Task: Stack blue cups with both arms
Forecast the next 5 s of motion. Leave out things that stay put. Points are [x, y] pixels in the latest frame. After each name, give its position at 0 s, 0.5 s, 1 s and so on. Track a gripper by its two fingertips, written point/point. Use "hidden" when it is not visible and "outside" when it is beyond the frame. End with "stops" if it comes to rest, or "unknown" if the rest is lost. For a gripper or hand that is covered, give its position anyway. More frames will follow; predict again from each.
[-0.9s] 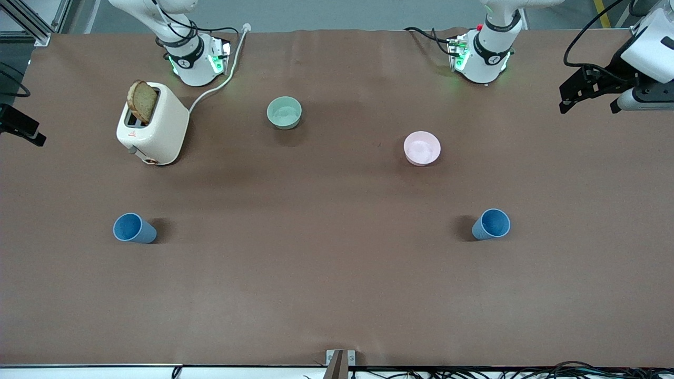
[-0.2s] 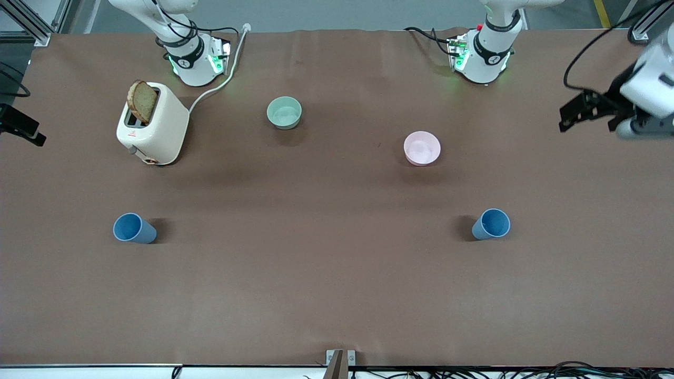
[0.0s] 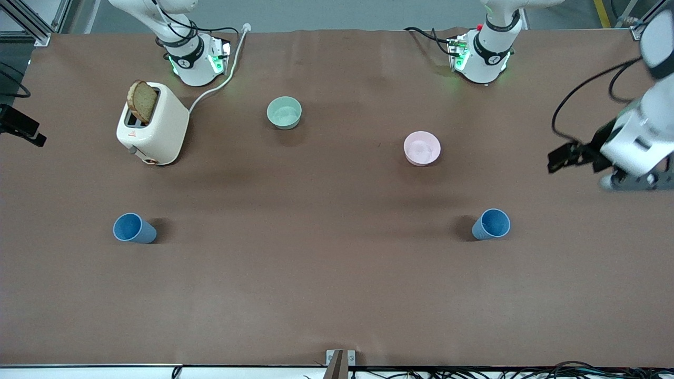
blue cup: [135, 228] [135, 228] [135, 228] [135, 228] [135, 228] [132, 230] [186, 219] [244, 207] [316, 167] [327, 169] [333, 169]
blue cup: [491, 224] [491, 224] [491, 224] [491, 224] [439, 218] [356, 182] [345, 180] [338, 181] stops
robot's left gripper: [553, 167]/[594, 167] [512, 214]/[545, 213] [500, 222]/[522, 221] [502, 222]/[505, 222] [455, 217]/[456, 217] [365, 175]/[367, 175] [347, 175]/[350, 174] [369, 192]/[392, 181] [498, 189]/[537, 177] [572, 150]/[620, 143] [590, 119]/[640, 115]
robot's right gripper: outside/[43, 143] [43, 193]/[82, 196] [85, 233]/[117, 233] [102, 232]/[132, 231] [115, 233]/[131, 232] [120, 233]/[121, 233] [143, 236]/[144, 236] [224, 214]/[225, 215] [306, 164]/[307, 164] [315, 168]/[316, 168] [321, 165]/[322, 165]

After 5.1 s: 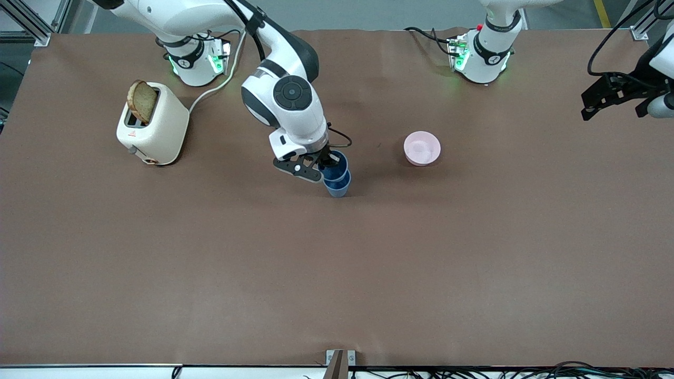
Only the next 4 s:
robot's left gripper: [585, 116]/[635, 113] [573, 116]/[621, 114] stops
robot's right gripper: [321, 165]/[323, 166] [322, 169]/[323, 169] [323, 170]/[324, 170] [321, 172]/[323, 173] [320, 172]/[332, 176] [254, 183]/[284, 198] [112, 175]/[149, 189] outside/[42, 140] outside/[37, 151]

